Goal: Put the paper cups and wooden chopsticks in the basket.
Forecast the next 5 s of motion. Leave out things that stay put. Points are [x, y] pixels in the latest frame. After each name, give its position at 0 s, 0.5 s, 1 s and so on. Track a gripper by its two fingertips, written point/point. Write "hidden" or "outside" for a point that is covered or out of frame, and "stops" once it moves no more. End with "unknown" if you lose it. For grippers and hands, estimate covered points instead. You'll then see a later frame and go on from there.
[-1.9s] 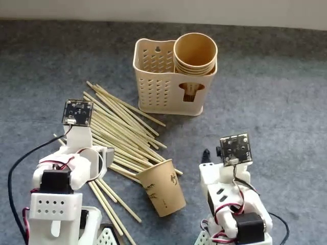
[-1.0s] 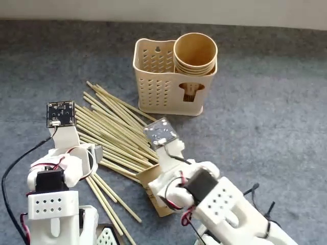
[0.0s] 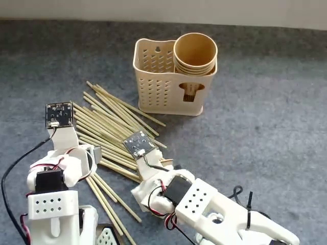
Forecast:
brown paper cup: [160, 186] [162, 186] [172, 152] [183, 111] [192, 79] [199, 54] [206, 29] [204, 28] [199, 37] [197, 46] [196, 40]
right gripper: [145, 193]/[179, 171] [148, 194]/[178, 174] [154, 161]/[188, 148] [162, 119]/[200, 115] [169, 85]/[210, 85] [175, 57]/[218, 57] [182, 29]/[226, 30] [181, 30]/[226, 26] [177, 40]/[226, 32] [174, 48]/[233, 38] [173, 47]/[237, 34]

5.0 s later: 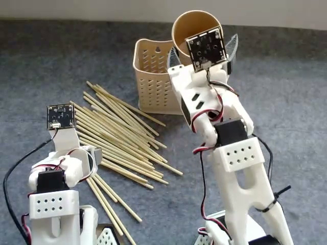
brown paper cup: [196, 40] [195, 54] stops
wooden chopstick: [109, 188] [109, 188] [109, 188] [109, 188] [109, 188] [109, 188] [109, 188] [109, 188] [109, 184] [113, 168] [117, 152]
left gripper: [69, 166]/[79, 165] [69, 166]/[79, 165] [69, 166]/[79, 165] [69, 166]/[79, 165] [63, 167]/[73, 165] [53, 168]/[62, 164] [47, 171]/[56, 165] [44, 172]/[52, 165] stops
right gripper: [173, 47]/[237, 34] [178, 48]/[249, 41] [177, 45]/[186, 43] [168, 87]/[174, 85] [145, 137]/[151, 135] [126, 181]/[133, 178] [122, 204]/[130, 199] [121, 208]/[128, 202] [123, 204]/[127, 200] [129, 192]/[133, 189] [134, 180]/[139, 177]

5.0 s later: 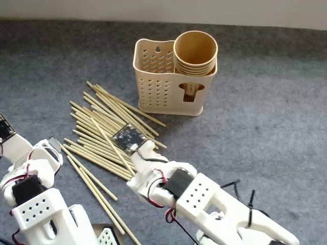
wooden chopstick: [117, 152] [140, 95] [162, 42] [173, 16] [167, 17] [161, 30] [155, 48] [149, 66] [147, 73] stops
left gripper: [44, 172]/[52, 165] [44, 172]/[52, 166] [44, 173]/[53, 166] [44, 173]/[53, 166] [44, 173]/[53, 166] [44, 173]/[53, 166] [44, 173]/[53, 166] [44, 173]/[53, 166] [45, 166]/[54, 160] [47, 156]/[56, 150] [49, 148]/[60, 143]
right gripper: [134, 180]/[139, 177] [143, 132]/[148, 129] [152, 85]/[158, 83] [160, 50]/[166, 49] [160, 44]/[166, 43] [159, 52]/[167, 49] [159, 82]/[170, 77] [160, 112]/[172, 104] [160, 126]/[173, 118] [161, 130]/[173, 123] [161, 131]/[173, 124]

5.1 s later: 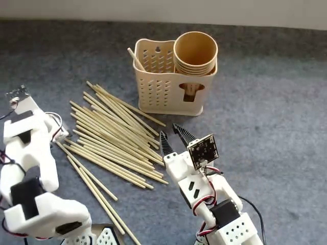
wooden chopstick: [85, 169] [85, 169] [84, 170] [84, 170] [85, 170] [82, 172] [76, 169] [75, 147] [77, 101] [105, 56] [130, 29]
wooden chopstick: [96, 194] [95, 195] [95, 195] [95, 195] [95, 195] [88, 203] [79, 213] stops
wooden chopstick: [110, 207] [110, 207] [110, 207] [110, 207] [110, 207] [105, 211] [99, 217] stops
left gripper: [50, 147]/[60, 141] [50, 146]/[62, 140] [49, 144]/[60, 141] [49, 144]/[59, 141] [51, 145]/[57, 143] [52, 145]/[57, 143] [52, 138]/[57, 136] [51, 112]/[56, 111] [54, 64]/[59, 62] [90, 32]/[96, 30] [116, 6]/[121, 4]

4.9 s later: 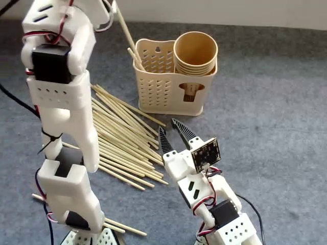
wooden chopstick: [126, 30] [143, 42] [149, 61] [146, 62] stops
left gripper: [110, 7]/[116, 5] [124, 8]/[133, 5] [118, 22]/[133, 17] [90, 48]/[107, 44] [51, 90]/[65, 85] [44, 140]/[57, 134] [48, 183]/[60, 177] [46, 201]/[57, 195] [46, 204]/[55, 197] [47, 203]/[55, 197] [49, 202]/[55, 197]

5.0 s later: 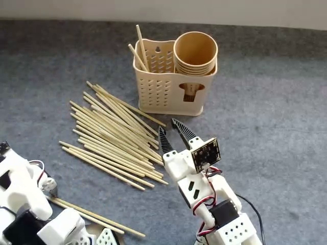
wooden chopstick: [79, 212] [79, 200] [83, 172] [86, 147] [84, 125] [81, 100] [85, 65] [94, 23] [111, 17] [133, 37] [145, 60]
wooden chopstick: [98, 216] [96, 205] [97, 176] [99, 152] [96, 128] [91, 100] [97, 67] [111, 30] [127, 26] [143, 45] [150, 64]
left gripper: [49, 202]/[55, 197] [52, 186]/[57, 181] [56, 153]/[61, 149] [58, 127]/[62, 123] [53, 102]/[57, 98] [44, 73]/[49, 68] outside outside outside [111, 12]/[121, 9] [115, 28]/[129, 21]

